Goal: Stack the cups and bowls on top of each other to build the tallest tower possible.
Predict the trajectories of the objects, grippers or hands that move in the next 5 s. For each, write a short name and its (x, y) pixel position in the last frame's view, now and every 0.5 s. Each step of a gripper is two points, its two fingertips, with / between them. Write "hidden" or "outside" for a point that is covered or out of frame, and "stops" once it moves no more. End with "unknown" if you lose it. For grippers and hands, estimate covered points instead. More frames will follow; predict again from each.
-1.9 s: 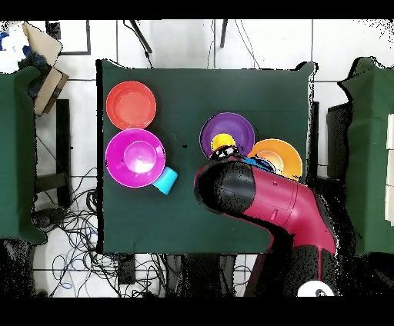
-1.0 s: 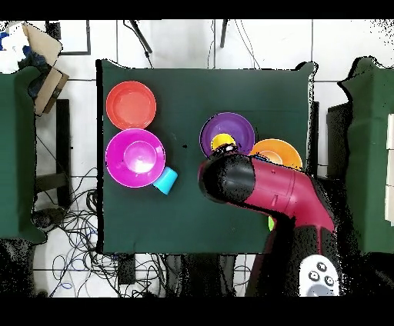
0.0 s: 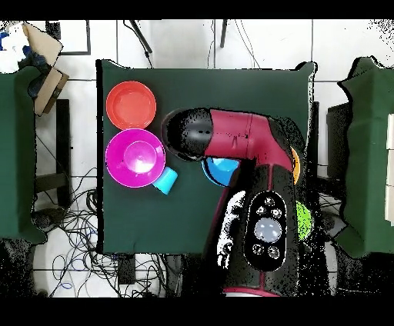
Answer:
blue bowl: (227, 161) (229, 159) (232, 159) (231, 158) (231, 157) (230, 156) (229, 153) (228, 151) (228, 149) (223, 148) (222, 148)
gripper: (217, 138)/(217, 138) (218, 138)/(218, 138) (222, 141)/(222, 141) (221, 141)/(221, 141) (221, 138)/(221, 138) (221, 138)/(221, 138) (219, 135)/(219, 135) (218, 131)/(218, 131) (217, 130)/(217, 130) (212, 130)/(212, 130) (211, 130)/(211, 130)

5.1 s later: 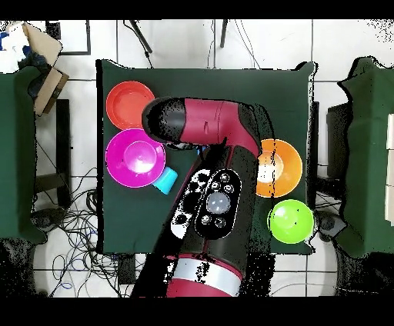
blue bowl: (222, 148) (222, 148) (222, 148) (222, 148) (221, 148) (221, 149) (221, 151) (220, 155) stops

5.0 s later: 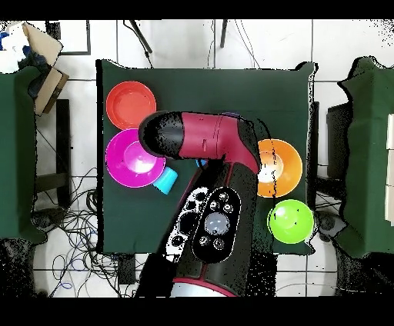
blue bowl: (221, 157) (221, 157) (221, 157) (220, 156) (206, 158) (203, 158) (204, 158) (217, 157) (223, 157) stops
gripper: (210, 133)/(210, 133) (210, 134)/(210, 134) (210, 134)/(210, 134) (209, 134)/(211, 135) (205, 130)/(216, 139) (205, 130)/(216, 139) (207, 130)/(217, 139) (213, 134)/(213, 134) stops

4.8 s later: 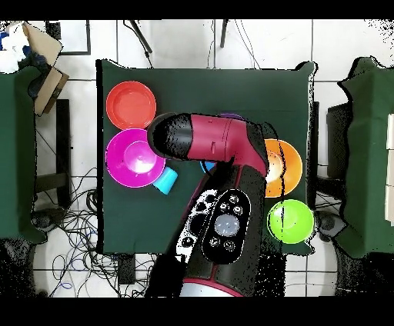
blue bowl: (223, 157) (223, 158) (213, 176) (208, 193) stops
gripper: (215, 134)/(215, 134) (217, 131)/(221, 134) (221, 126)/(231, 136) (222, 126)/(232, 136) (221, 126)/(231, 136) (221, 124)/(231, 134) (223, 114)/(233, 124) (225, 110)/(235, 120) (223, 106)/(233, 116) (216, 99)/(225, 110) (217, 93)/(226, 105)

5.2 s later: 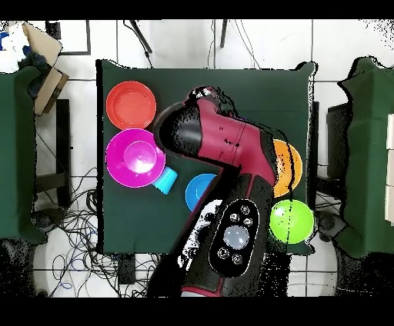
gripper: (220, 91)/(228, 103) (223, 97)/(231, 109) (213, 108)/(221, 120) (213, 115)/(221, 126) (218, 129)/(225, 141) (214, 144)/(220, 155) (213, 143)/(220, 154) (215, 137)/(222, 148) (217, 137)/(224, 148) (217, 137)/(225, 148) (221, 135)/(228, 145)

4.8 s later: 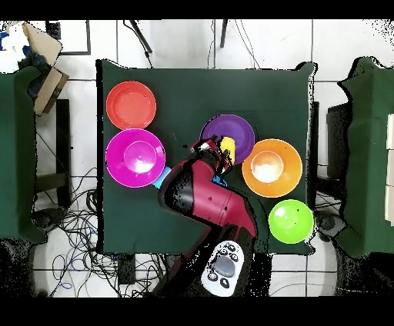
gripper: (220, 136)/(227, 147) (221, 135)/(229, 145) (224, 134)/(231, 145) (226, 134)/(233, 145) (236, 134)/(243, 146) (236, 135)/(243, 146) (225, 135)/(233, 145) (220, 140)/(227, 150) (215, 147)/(222, 158) (211, 147)/(217, 157) (218, 137)/(225, 147)

